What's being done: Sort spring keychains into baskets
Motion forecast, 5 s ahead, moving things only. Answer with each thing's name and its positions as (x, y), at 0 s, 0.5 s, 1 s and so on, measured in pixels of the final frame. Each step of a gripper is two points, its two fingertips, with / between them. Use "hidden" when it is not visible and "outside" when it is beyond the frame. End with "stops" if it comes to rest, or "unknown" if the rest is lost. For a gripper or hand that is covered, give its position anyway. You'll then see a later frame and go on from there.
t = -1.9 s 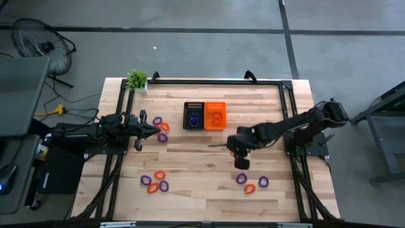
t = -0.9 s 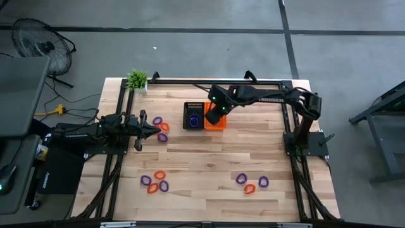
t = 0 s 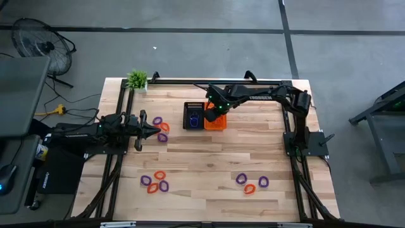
purple spring keychain: (241, 179) (241, 179) (241, 179) (241, 179) (241, 179) (241, 179) hidden hidden hidden (196, 140) hidden
robot's right gripper: (214, 115)/(216, 114) (217, 119)/(220, 117) (239, 147)/(240, 143) (246, 170)/(244, 166) (243, 177)/(240, 173) (242, 176)/(239, 172) (242, 175)/(241, 174) (231, 171)/(230, 171) (208, 155)/(208, 154) (191, 127)/(191, 126) (196, 110)/(196, 110)

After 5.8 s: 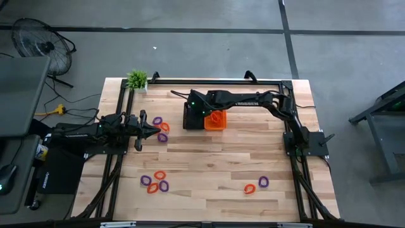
robot's right gripper: (195, 115)/(197, 112) (191, 116)/(193, 112) (192, 117)/(196, 111) (205, 130)/(207, 124) (238, 155)/(239, 149) (267, 177)/(265, 170) (268, 180)/(264, 173) (263, 180)/(260, 172) (262, 177)/(260, 174) (259, 176)/(258, 175) (235, 164)/(235, 163)

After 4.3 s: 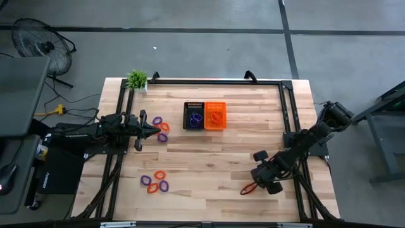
robot's right gripper: (260, 176)/(260, 175) (247, 172)/(246, 171) (220, 144)/(220, 144) (196, 120)/(197, 120) (193, 115)/(194, 114) (193, 116)/(194, 114) (193, 118)/(195, 114) (206, 147)/(206, 143) (223, 163)/(222, 158) (247, 184)/(245, 180) (252, 187)/(249, 183)

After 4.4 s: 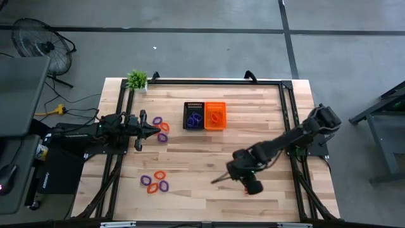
robot's right gripper: (243, 182)/(241, 177) (251, 186)/(249, 182) (251, 187)/(248, 183) (249, 187)/(247, 183) (247, 185)/(247, 185) (237, 182)/(237, 181) (215, 150)/(214, 149) (215, 114)/(215, 113) (213, 112)/(213, 111) (216, 112)/(217, 111) (216, 115)/(218, 114)

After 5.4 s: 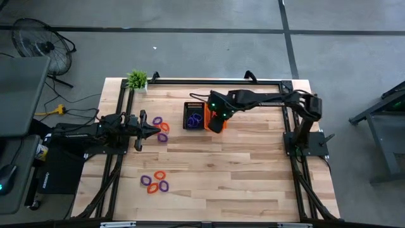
robot's left gripper: (161, 131)/(161, 131) (161, 131)/(161, 131) (161, 131)/(161, 131) (161, 130)/(161, 130) (161, 130)/(161, 131) (161, 131)/(161, 131) (161, 131)/(161, 131) (161, 131)/(161, 131) (160, 121)/(160, 121) (163, 113)/(163, 113) (155, 112)/(158, 115)
robot's right gripper: (214, 121)/(216, 118) (221, 140)/(221, 136) (238, 144)/(238, 140) (246, 145)/(245, 141) (250, 146)/(248, 141) stops

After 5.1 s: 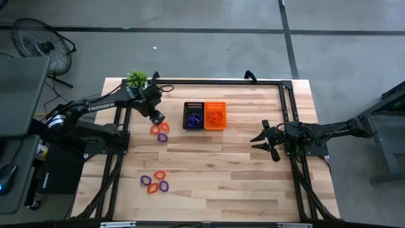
purple spring keychain: hidden (158, 121) (158, 121) (158, 121) (158, 121) (159, 122) (161, 123) (168, 119) (184, 114) hidden hidden
orange spring keychain: (165, 127) (165, 127) (165, 127) (165, 127) (165, 127) (165, 128) (168, 130) (171, 133) stops
robot's left gripper: (154, 112)/(158, 115) (154, 113)/(158, 118) (153, 112)/(157, 117) (154, 115)/(158, 120) (155, 117)/(159, 122) (157, 119)/(158, 122) (158, 120)/(159, 121) (169, 113)/(169, 113) (186, 106)/(187, 107) (191, 109)/(191, 110) (190, 107)/(193, 112)

